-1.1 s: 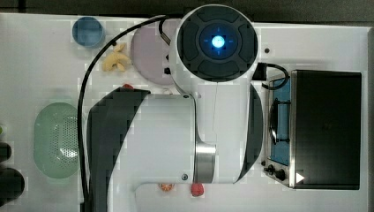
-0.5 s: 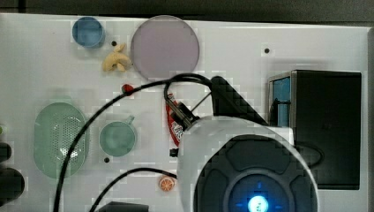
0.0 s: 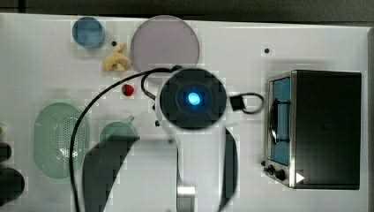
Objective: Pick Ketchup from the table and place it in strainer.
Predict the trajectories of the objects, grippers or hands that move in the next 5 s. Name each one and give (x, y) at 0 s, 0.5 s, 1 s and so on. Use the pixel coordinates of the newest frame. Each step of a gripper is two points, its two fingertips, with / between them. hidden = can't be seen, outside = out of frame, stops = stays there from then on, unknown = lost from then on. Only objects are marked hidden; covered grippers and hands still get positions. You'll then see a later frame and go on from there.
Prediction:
red ketchup bottle: hidden hidden (176, 121) (176, 120) (179, 118) (177, 116) (164, 119) (123, 128) (81, 136) (56, 139) (62, 136)
gripper: (202, 133)/(170, 114) (197, 132)/(166, 129) (196, 125)/(167, 127) (191, 128)/(167, 131) (190, 134)/(167, 137) (188, 130)/(170, 132) (186, 130)/(166, 133) (149, 121)/(124, 124) (77, 148)/(52, 150) (56, 161)/(32, 162) (70, 158)/(41, 156)

